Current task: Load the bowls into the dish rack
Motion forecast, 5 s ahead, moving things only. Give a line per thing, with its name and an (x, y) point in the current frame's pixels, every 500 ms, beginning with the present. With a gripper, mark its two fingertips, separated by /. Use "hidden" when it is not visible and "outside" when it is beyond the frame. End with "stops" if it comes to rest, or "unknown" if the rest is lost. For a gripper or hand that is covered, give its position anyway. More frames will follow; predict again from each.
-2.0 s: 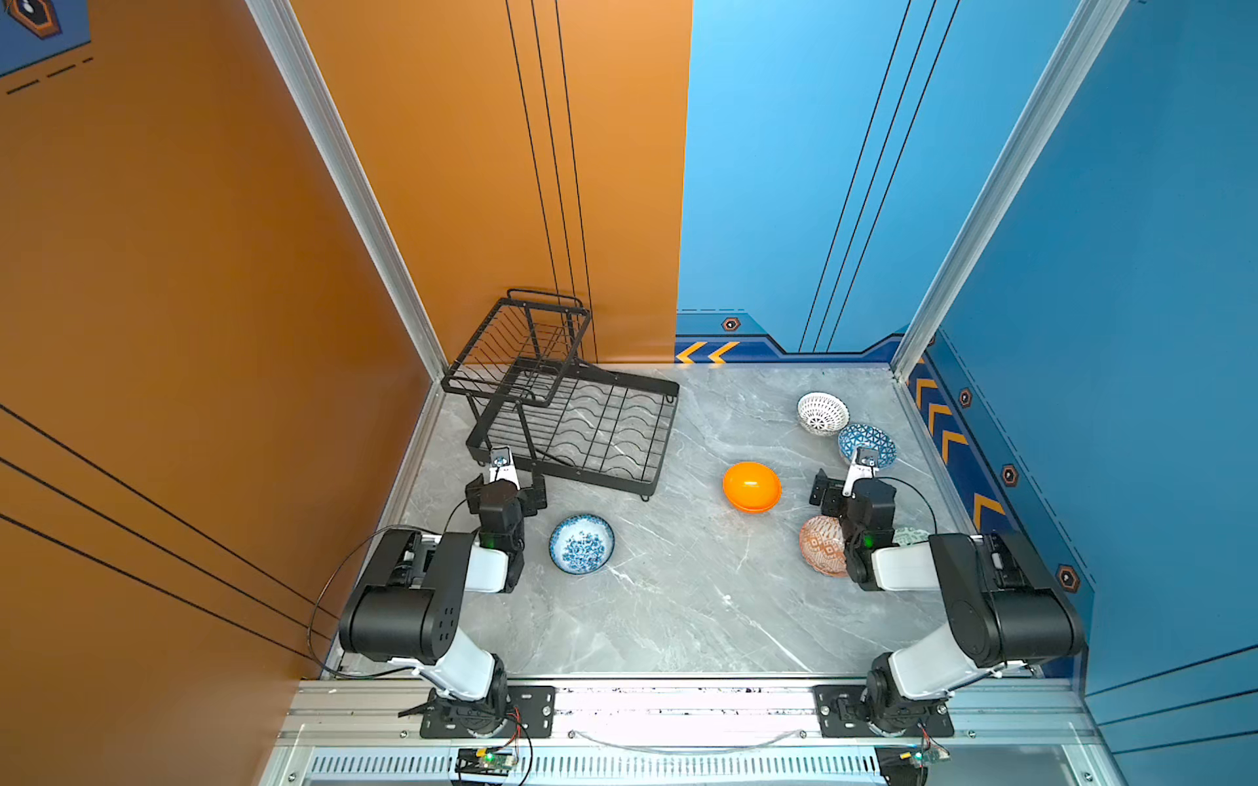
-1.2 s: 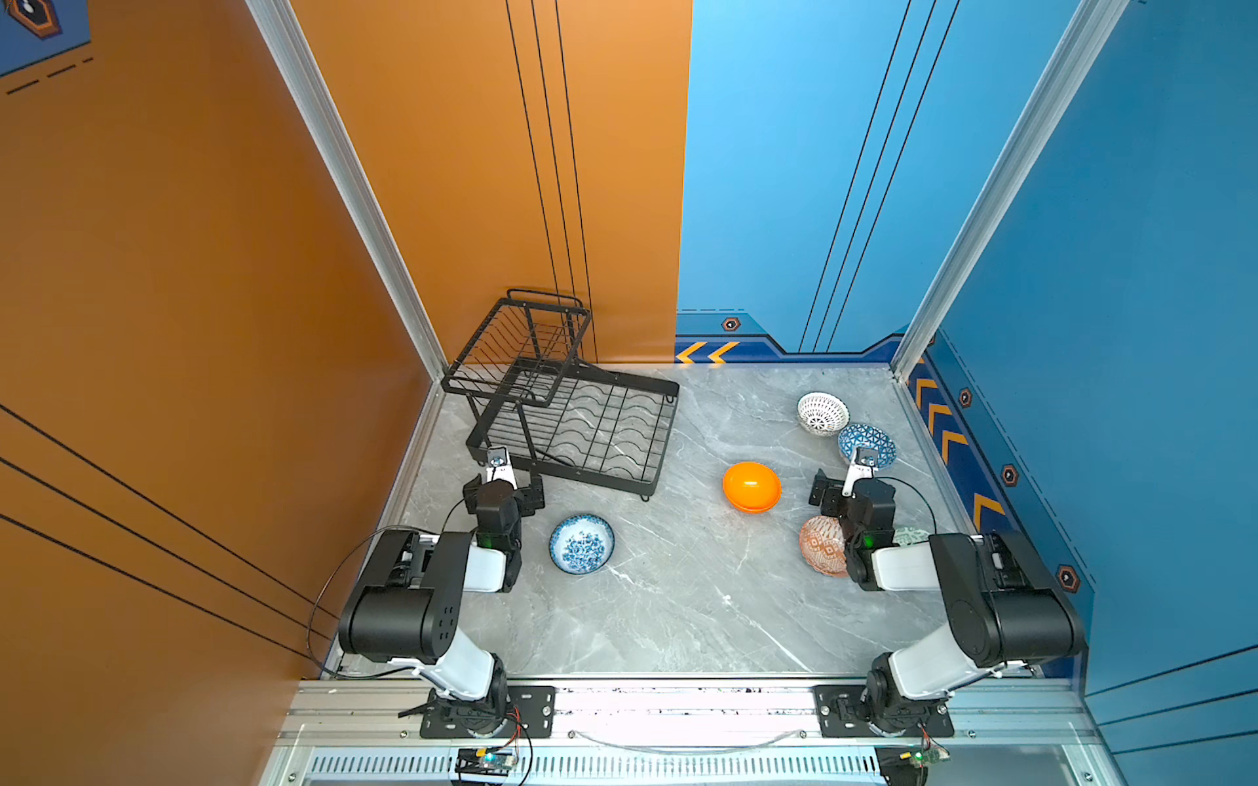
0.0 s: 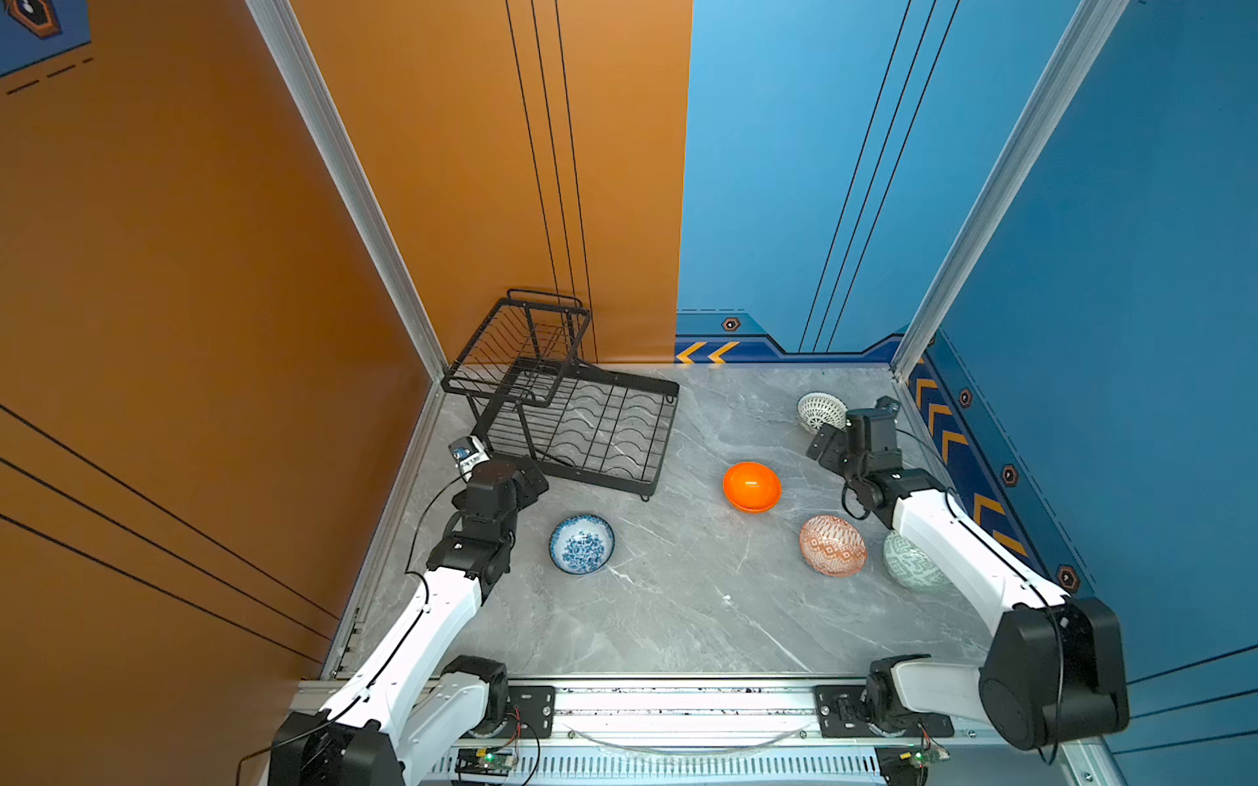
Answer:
blue and white floral bowl: (582, 544) (582, 544) (582, 544) (582, 544) (590, 525) (605, 498) (627, 454) (653, 398) (673, 380) (680, 380) (686, 381)
robot's left gripper: (485, 485)/(530, 460) (525, 544)/(565, 515) (538, 584)/(567, 561) (557, 561)/(567, 554) (565, 543)/(568, 541) (578, 519)/(580, 517) (582, 452)/(585, 450) (618, 388)/(622, 388) (647, 378)/(650, 378) stops
robot's right gripper: (817, 436)/(865, 459) (720, 423)/(769, 425) (702, 435)/(749, 433) (696, 439)/(743, 437) (694, 442)/(741, 440) (692, 438)/(739, 435) (686, 365)/(729, 376) (674, 349)/(705, 379) (668, 347)/(686, 381) (670, 350)/(676, 366) (665, 353)/(666, 358)

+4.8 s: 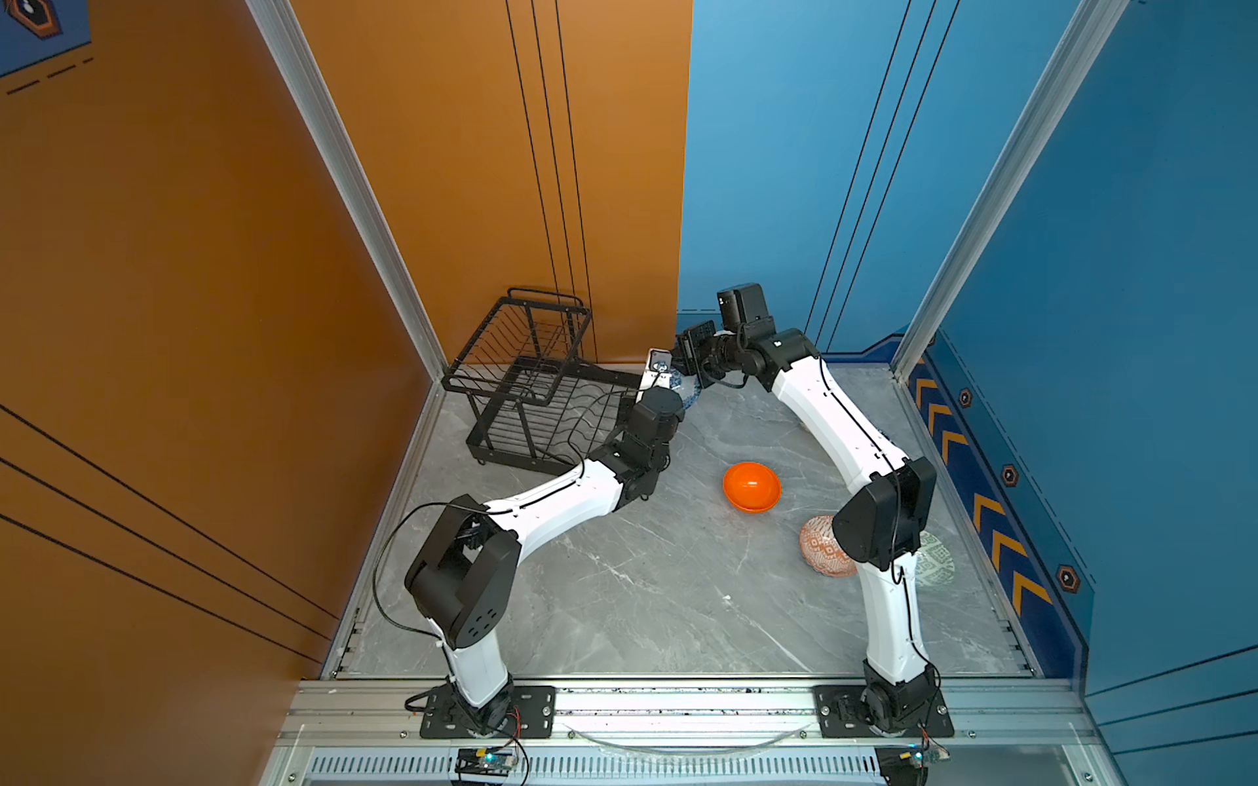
blue and white floral bowl: (682, 381) (692, 381) (697, 369) (673, 373) (658, 389) (647, 406) stops
robot's left gripper: (647, 380)/(650, 380) (627, 376)/(665, 381) (603, 354)/(659, 357) (496, 349)/(546, 329) (485, 378)/(528, 349) (458, 381)/(496, 346) (425, 402)/(453, 357) (427, 420)/(440, 371) (446, 408)/(456, 361) (463, 407)/(474, 361) (475, 408)/(488, 362)
robot's right gripper: (666, 354)/(668, 359) (678, 355)/(679, 359) (692, 338)/(693, 341) (660, 350)/(661, 352) (635, 367)/(637, 369) (626, 396)/(628, 398) (626, 393)/(628, 394) (630, 395)/(632, 396) (637, 394)/(639, 396) (642, 391)/(644, 393) (629, 393)/(631, 394)

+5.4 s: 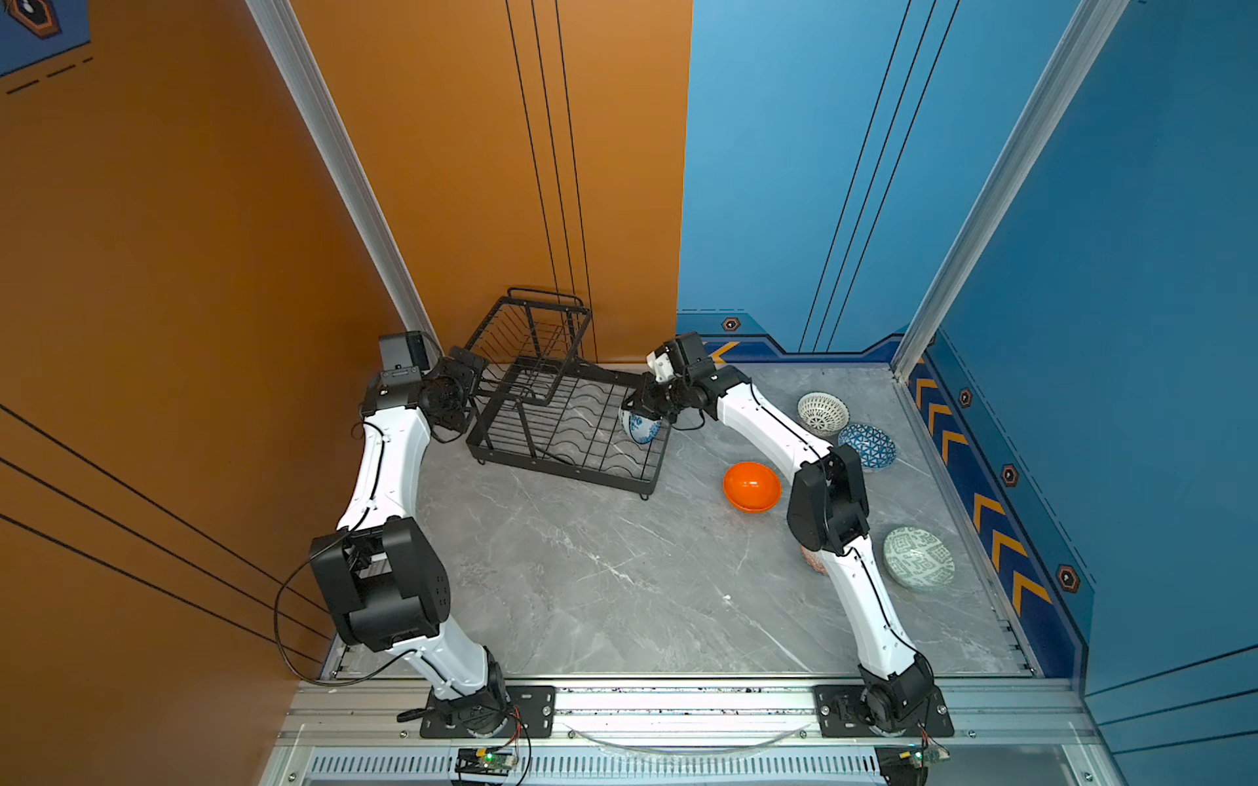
blue and white floral bowl: (641, 419) (660, 405) (732, 405) (761, 419) (759, 434) (751, 426) stops
robot's left gripper: (474, 407)/(487, 361) (466, 412)/(481, 364) (499, 421)/(526, 379) (541, 412)/(573, 377) (546, 408)/(579, 374) (547, 407)/(580, 373) (547, 405)/(582, 374) (529, 395)/(566, 365) (510, 404)/(545, 370) stops
robot's right gripper: (623, 406)/(625, 407) (626, 390)/(628, 392) (719, 389)/(722, 390) (732, 423)/(735, 423) (731, 434)/(735, 434) (724, 436)/(736, 435) (700, 429)/(736, 428) (643, 434)/(678, 437) (643, 453)/(667, 454) (663, 454)/(669, 455) (691, 442)/(694, 442)

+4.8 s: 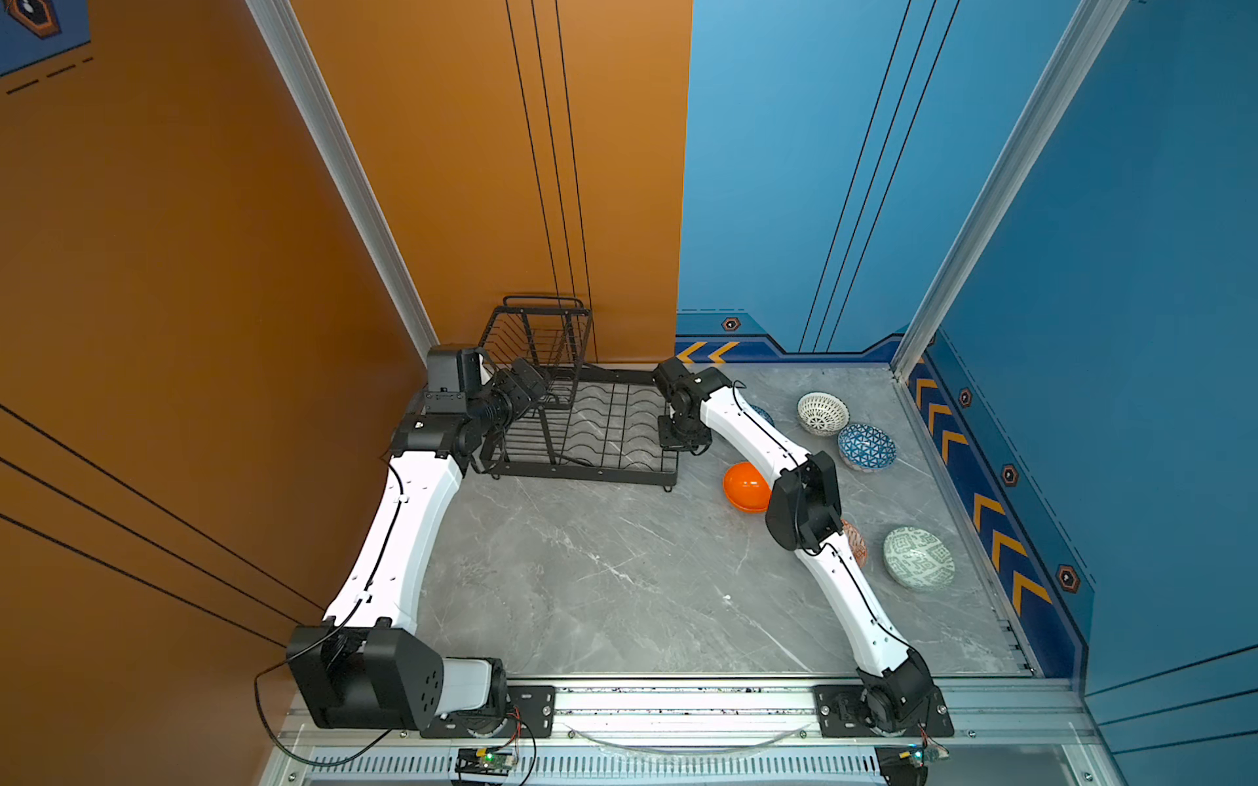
blue and white floral bowl: (747, 426) (747, 426) (747, 426) (747, 426) (747, 426) (747, 426) (751, 425) (754, 421) (751, 405) (744, 370) (746, 355)
black wire dish rack: (572, 399) (593, 402) stops
robot's left gripper: (515, 410)/(548, 374) (522, 410)/(555, 375) (526, 395)/(561, 362) (537, 380)/(574, 351) (581, 378)/(625, 363) (611, 380)/(657, 376) (612, 380)/(658, 378) (619, 377)/(666, 376) (647, 375)/(696, 380) (672, 376)/(723, 387) (691, 350)/(742, 351)
robot's right gripper: (676, 448)/(681, 448) (704, 437)/(708, 436) (685, 429)/(710, 427) (720, 383)/(752, 389) (719, 402)/(749, 410) (720, 414)/(744, 423) (718, 419)/(735, 428) (730, 412)/(736, 415) (735, 383)/(737, 384) (735, 339)/(736, 340) (745, 329)/(746, 331)

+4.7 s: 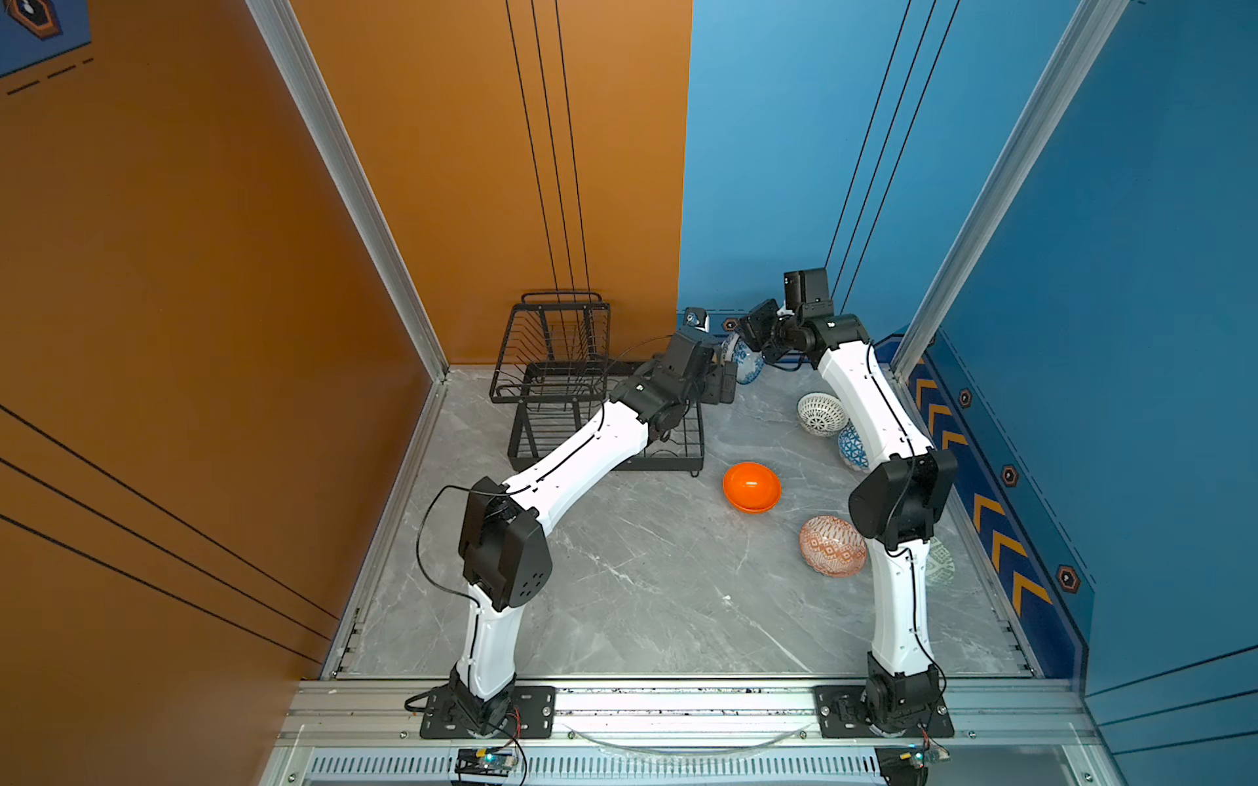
robot's left gripper: (680, 363)/(731, 369) (698, 353)/(745, 352) (714, 348)/(750, 346) (720, 351)/(745, 350) (721, 354)/(732, 354) (721, 356)/(726, 356) (718, 355)/(722, 355) (715, 354)/(718, 354) (709, 363)/(713, 363) stops

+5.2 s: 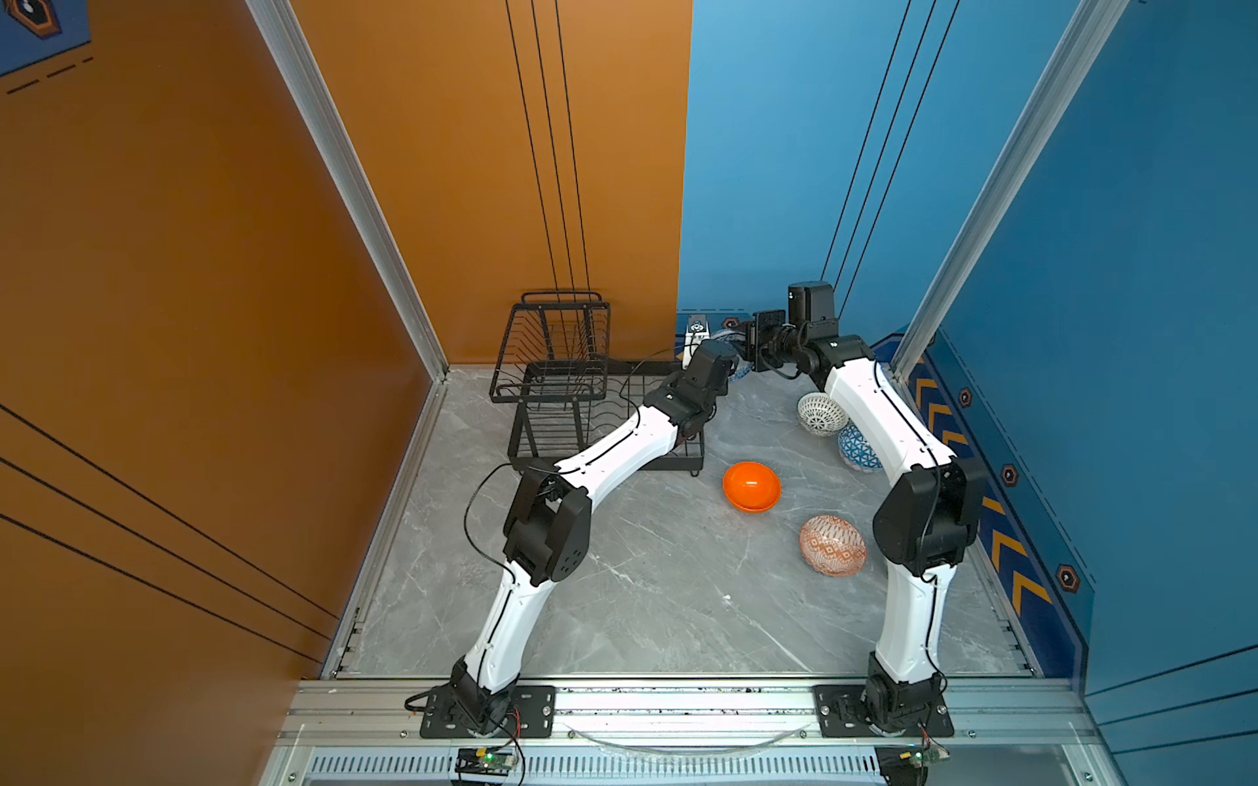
blue and white floral bowl: (727, 356) (719, 350) (715, 342) (686, 352) (656, 362) (627, 371) (623, 375) (620, 378) stops
robot's left gripper: (699, 357)/(703, 357) (702, 356)/(706, 356) (674, 342)/(725, 336) (608, 337)/(660, 319) (507, 359)/(548, 322) (484, 387)/(511, 343) (494, 400)/(512, 353) stops
robot's right gripper: (732, 328)/(732, 341) (727, 321)/(727, 324) (730, 317)/(730, 319) (716, 318)/(716, 320) (653, 350)/(653, 351) (627, 351)/(627, 353) (619, 356)/(620, 358) (611, 362)/(611, 363) stops

